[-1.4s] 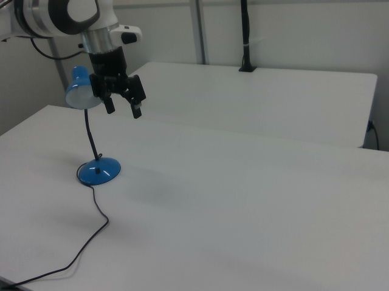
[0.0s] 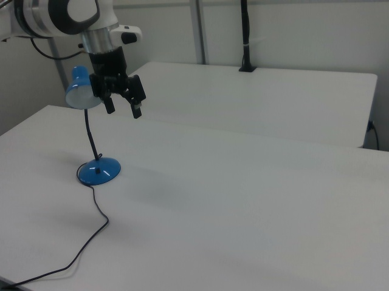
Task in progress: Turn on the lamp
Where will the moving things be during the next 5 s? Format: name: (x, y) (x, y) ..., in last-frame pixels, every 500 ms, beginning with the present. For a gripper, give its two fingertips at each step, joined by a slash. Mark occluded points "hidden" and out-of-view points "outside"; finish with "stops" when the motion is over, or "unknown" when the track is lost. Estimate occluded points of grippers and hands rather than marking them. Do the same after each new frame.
gripper: (138, 117)/(113, 113) (136, 119)/(116, 115) (126, 120)/(126, 120) (119, 125)/(119, 125) (111, 141)/(111, 141) (102, 157)/(102, 157) (99, 165)/(98, 165) stops

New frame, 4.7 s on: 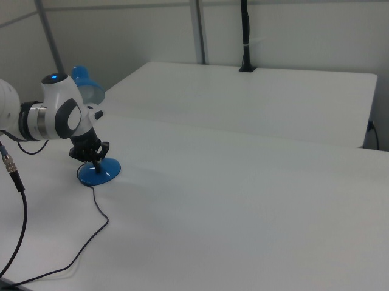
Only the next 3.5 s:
gripper: (99, 167)/(99, 167) (99, 167)/(99, 167) (99, 167)/(99, 167) (106, 168)/(105, 168) (116, 156)/(116, 156) (125, 129)/(124, 129) (133, 121)/(117, 120) (142, 115)/(116, 112)

